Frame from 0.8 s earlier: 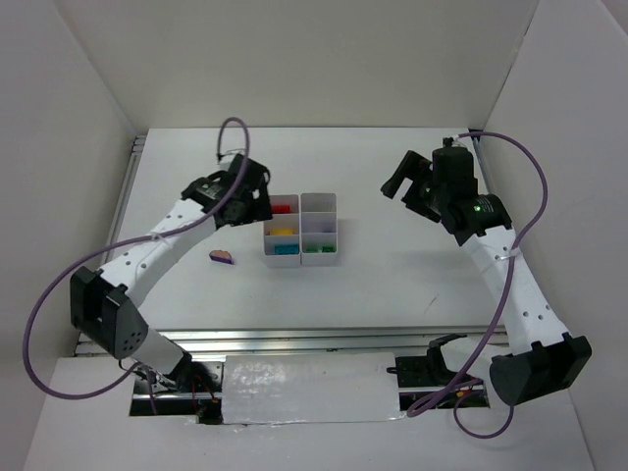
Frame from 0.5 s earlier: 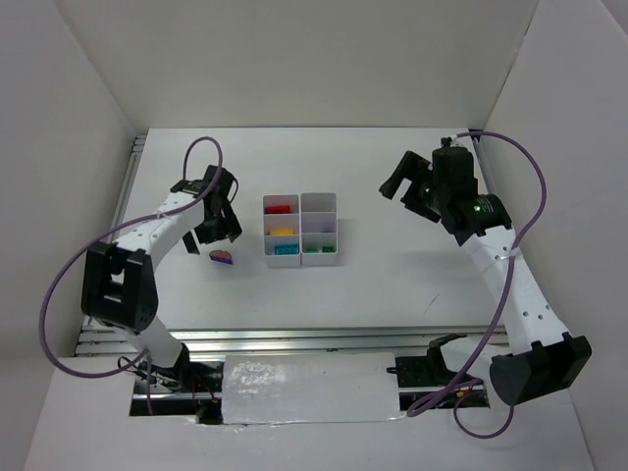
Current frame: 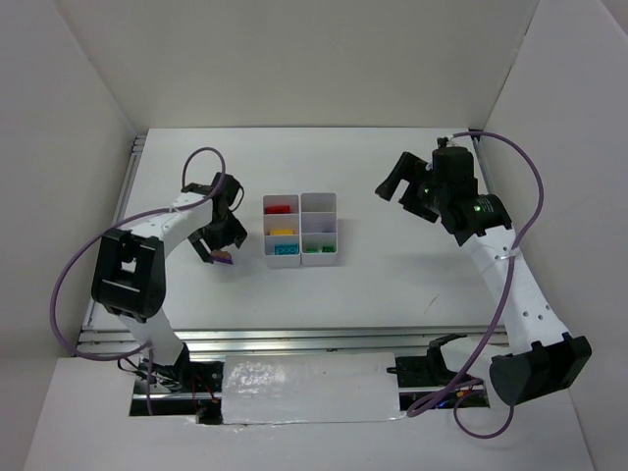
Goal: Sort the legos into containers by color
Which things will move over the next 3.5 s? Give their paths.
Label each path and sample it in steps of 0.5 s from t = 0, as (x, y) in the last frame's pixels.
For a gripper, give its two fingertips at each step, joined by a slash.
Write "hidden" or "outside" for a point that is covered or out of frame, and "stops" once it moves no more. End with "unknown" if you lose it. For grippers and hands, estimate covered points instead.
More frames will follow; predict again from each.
purple lego with tan top: (222, 257) (221, 258) hidden (335, 203) hidden hidden hidden (318, 233)
robot's left gripper: (211, 262)/(235, 247) (214, 266)/(222, 260) (228, 227)/(237, 224) (325, 206)/(332, 213) (317, 212)/(323, 219) (311, 221)/(316, 229) (309, 215)/(319, 227) (256, 168)/(289, 177)
robot's right gripper: (379, 190)/(408, 205) (372, 189)/(401, 203) (372, 186)/(402, 200) (375, 181)/(405, 195) (377, 181)/(408, 196) (378, 184)/(408, 199) (378, 184)/(408, 199) (387, 176)/(420, 189)

